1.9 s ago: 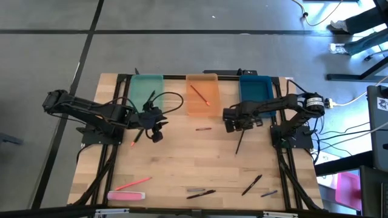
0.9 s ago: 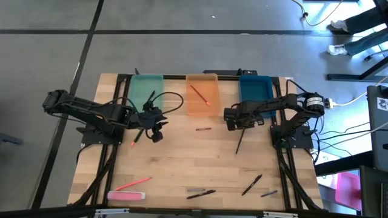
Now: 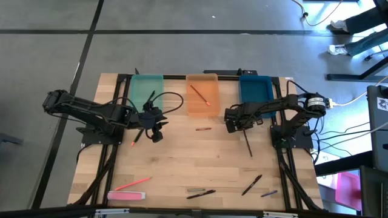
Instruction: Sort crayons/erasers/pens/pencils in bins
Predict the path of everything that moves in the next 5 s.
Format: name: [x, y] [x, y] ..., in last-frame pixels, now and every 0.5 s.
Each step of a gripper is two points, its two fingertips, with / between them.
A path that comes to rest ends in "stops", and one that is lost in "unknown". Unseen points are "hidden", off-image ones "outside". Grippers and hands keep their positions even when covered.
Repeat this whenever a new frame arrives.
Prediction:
black pencil with orange eraser: [247, 142] [248, 142] [239, 142] [223, 120] [207, 97] [207, 94] [206, 95] [206, 95] [205, 97] [202, 100] [202, 100]
robot's right gripper: [241, 129]/[244, 128] [242, 128]/[243, 128] [232, 128]/[234, 127] [214, 112]/[215, 111] [201, 85]/[202, 84] [200, 82]/[202, 81] [199, 84]/[200, 83] [199, 85]/[200, 84] [199, 85]/[200, 84] [199, 85]/[201, 83] [204, 96]/[205, 94]

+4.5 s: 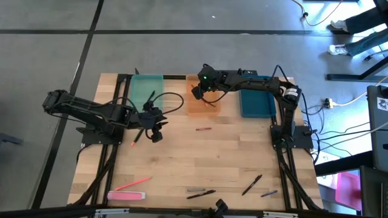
robot's right gripper: [199, 85]/[201, 83] [204, 96]/[205, 94] [204, 125]/[204, 122] [203, 130]/[203, 127] [203, 130]/[203, 128] [203, 132]/[203, 127] [204, 130]/[204, 126] [204, 130]/[204, 127] [205, 130]/[205, 129] [204, 131]/[204, 130] [202, 133]/[202, 132]

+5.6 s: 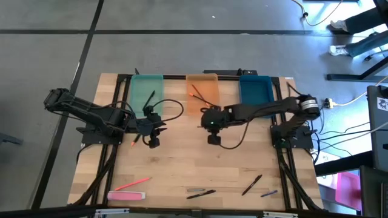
brown crayon: [206, 127] [224, 111] hidden hidden hidden hidden hidden hidden hidden hidden hidden
robot's left gripper: [166, 125]/[167, 129] [166, 125]/[167, 129] [166, 125]/[167, 129] [166, 125]/[167, 129] [166, 125]/[167, 129] [166, 125]/[167, 129] [166, 125]/[167, 129] [159, 122]/[161, 125] [147, 124]/[150, 126] [142, 130]/[145, 131] [142, 131]/[144, 132]
robot's right gripper: [206, 128]/[206, 127] [224, 114]/[225, 113] [245, 104]/[246, 103] [253, 98]/[255, 97] [252, 101]/[253, 101] [250, 103]/[251, 103] [247, 103]/[251, 103] [242, 97]/[246, 95] [216, 116]/[217, 111] [214, 136]/[213, 130] [214, 137]/[213, 131]

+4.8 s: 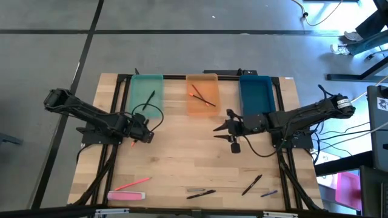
black pen: [142, 131] [142, 131] [142, 131] [142, 131] [143, 132] [146, 134] [149, 135] [156, 133] [166, 126] [176, 119] [165, 91]
robot's left gripper: [143, 131]/[145, 132] [140, 131]/[143, 132] [141, 132]/[144, 133] [140, 133]/[143, 134] [141, 134]/[142, 134] [141, 135]/[141, 135] [147, 138]/[147, 138] [156, 140]/[156, 140] [168, 138]/[168, 138] [175, 120]/[176, 121] [160, 100]/[161, 100]
robot's right gripper: [214, 137]/[213, 131] [214, 137]/[213, 131] [214, 137]/[213, 131] [214, 137]/[213, 131] [214, 137]/[213, 131] [214, 137]/[213, 131] [214, 137]/[214, 131] [214, 137]/[214, 131] [214, 137]/[214, 131] [214, 137]/[214, 131] [214, 126]/[215, 121]

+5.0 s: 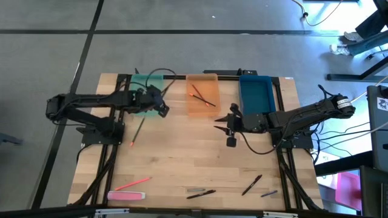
black pen: [165, 91] [137, 84] [135, 88] [135, 91] [135, 92] [134, 94] [134, 97] [134, 100] stops
robot's left gripper: [160, 100]/[161, 100] [147, 94]/[147, 94] [146, 96]/[146, 96] [146, 97]/[146, 97] [146, 97]/[147, 98] [144, 100]/[145, 100] [144, 99]/[146, 100] [147, 96]/[150, 97] [150, 117]/[152, 118] [139, 138]/[142, 139] [133, 142]/[136, 144]

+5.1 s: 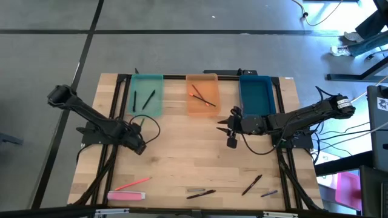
green pencil with orange eraser: [138, 132] [138, 132] [138, 132] [139, 133] [145, 135] [161, 136] [178, 120] [193, 93] [202, 89] [200, 91] [199, 93]
robot's left gripper: [132, 143]/[135, 145] [130, 142]/[133, 144] [132, 144]/[135, 146] [133, 144]/[134, 145] [134, 145]/[134, 145] [155, 148]/[155, 148] [169, 129]/[169, 129] [189, 102]/[189, 103] [197, 100]/[197, 100] [196, 103]/[196, 103] [194, 102]/[195, 102]

